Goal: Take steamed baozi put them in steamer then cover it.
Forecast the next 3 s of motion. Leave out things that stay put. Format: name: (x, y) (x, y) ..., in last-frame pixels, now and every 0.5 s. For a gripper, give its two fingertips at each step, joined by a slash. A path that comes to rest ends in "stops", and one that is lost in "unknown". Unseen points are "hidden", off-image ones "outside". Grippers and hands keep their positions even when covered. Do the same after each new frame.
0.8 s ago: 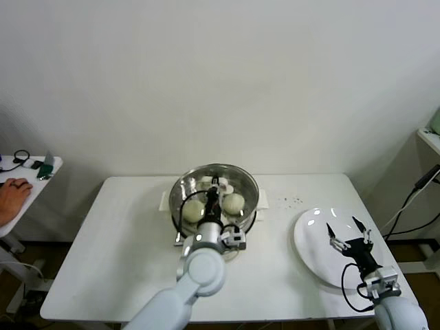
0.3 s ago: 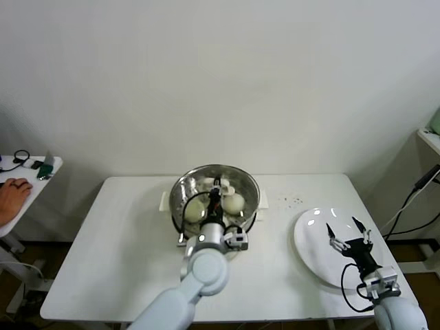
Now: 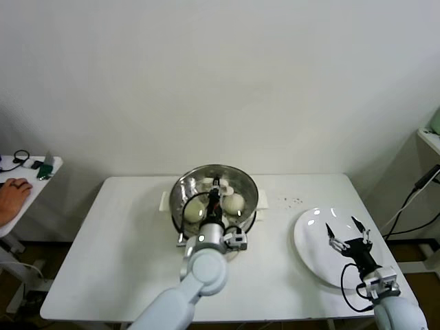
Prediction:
robot's left gripper: (216, 176)/(216, 178) (214, 177)/(214, 179) (214, 178)/(215, 180) (212, 176)/(212, 184) (203, 172)/(208, 192) (184, 170)/(195, 191) (143, 178)/(170, 194)
robot's right gripper: (354, 219)/(328, 224) (352, 218)/(325, 224) (351, 218)/(325, 224) (350, 219)/(324, 225) (349, 222)/(323, 228) (351, 224)/(324, 229) (345, 227)/(318, 233)

